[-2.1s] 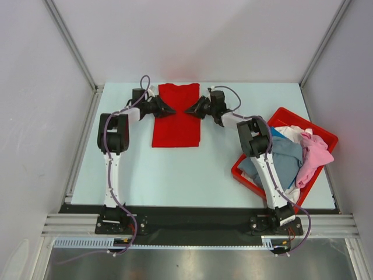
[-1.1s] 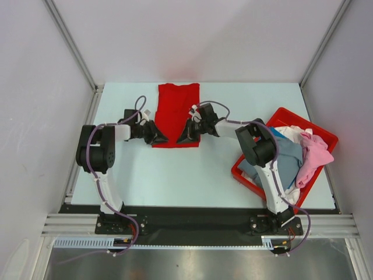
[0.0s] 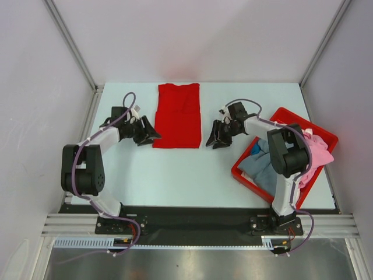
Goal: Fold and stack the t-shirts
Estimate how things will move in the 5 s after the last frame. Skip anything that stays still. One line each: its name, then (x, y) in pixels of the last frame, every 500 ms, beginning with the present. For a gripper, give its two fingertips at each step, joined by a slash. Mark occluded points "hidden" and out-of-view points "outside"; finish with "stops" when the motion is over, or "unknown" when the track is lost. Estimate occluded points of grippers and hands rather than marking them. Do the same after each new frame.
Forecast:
red t-shirt: (178, 116) (178, 116) (178, 116) (178, 116) (178, 116) (178, 116) (178, 116) (178, 116) (178, 120) (179, 132) (185, 143)
robot's left gripper: (154, 142)/(160, 137) (150, 151)/(156, 147) (153, 148)/(155, 145) (152, 148)/(156, 143) (152, 148)/(156, 142) (153, 146)/(153, 146) (153, 145)/(153, 145) (153, 145)/(153, 145) (153, 145)/(153, 145) (157, 160)/(157, 160) (158, 174)/(158, 174)
robot's right gripper: (206, 146)/(212, 148) (196, 145)/(212, 145) (206, 142)/(219, 147) (194, 140)/(204, 149) (196, 140)/(201, 147) (194, 141)/(200, 148) (193, 143)/(197, 151) (196, 143)/(199, 149) (197, 146)/(197, 146) (202, 164)/(202, 164) (207, 177)/(207, 177)

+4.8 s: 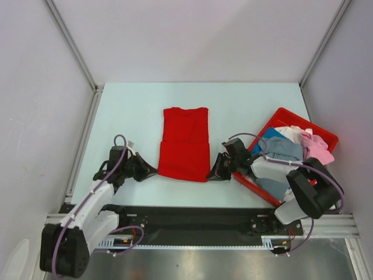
red t-shirt: (185, 145) (185, 137) (185, 128) (186, 126) (186, 124) (186, 121) stops
robot's left gripper: (158, 171)/(158, 171) (160, 152)/(160, 152) (164, 116)/(164, 116) (167, 105)/(167, 105) (166, 103)/(166, 103) (164, 105)/(164, 105) (158, 105)/(161, 101) (172, 103)/(173, 101) (181, 118)/(181, 116) (180, 125)/(180, 124) (178, 126)/(179, 124)
robot's right gripper: (207, 178)/(207, 178) (204, 153)/(204, 153) (200, 121)/(200, 121) (202, 109)/(202, 109) (203, 111)/(203, 111) (203, 106)/(203, 106) (202, 98)/(204, 102) (206, 96)/(207, 97) (187, 107)/(187, 108) (201, 98)/(202, 98) (207, 96)/(208, 97)

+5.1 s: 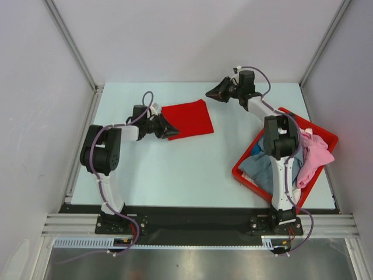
red t-shirt: (187, 120) (187, 120) (187, 120) (187, 120) (187, 120) (181, 119) (165, 116) (148, 113) (132, 105) (121, 98) (118, 96)
robot's left gripper: (178, 133)/(179, 131) (174, 144)/(175, 143) (155, 122)/(167, 115) (153, 116)/(165, 112) (162, 115)/(171, 111) (162, 114)/(169, 109) (161, 113)/(161, 113) (127, 104)/(127, 104) (111, 92)/(111, 92) (106, 81)/(106, 81) (93, 76)/(108, 82)
robot's right gripper: (206, 95)/(206, 96) (203, 128)/(204, 129) (211, 119)/(212, 121) (220, 126)/(222, 127) (222, 132)/(224, 133) (226, 135)/(228, 136) (226, 135)/(228, 136) (224, 141)/(225, 143) (219, 138)/(221, 140) (214, 139)/(215, 140) (211, 141)/(213, 143)

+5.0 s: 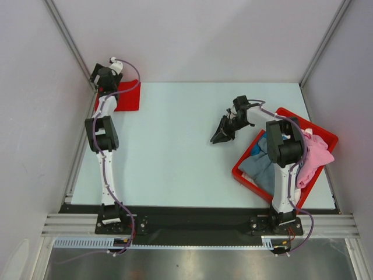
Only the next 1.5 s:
robot's left gripper: (93, 76)/(108, 81) (120, 75)/(137, 79) (166, 116)/(184, 117) (157, 161)/(167, 160)
robot's right gripper: (211, 141)/(213, 143) (213, 146)/(215, 147) (227, 157)/(231, 159) (232, 168)/(244, 174)

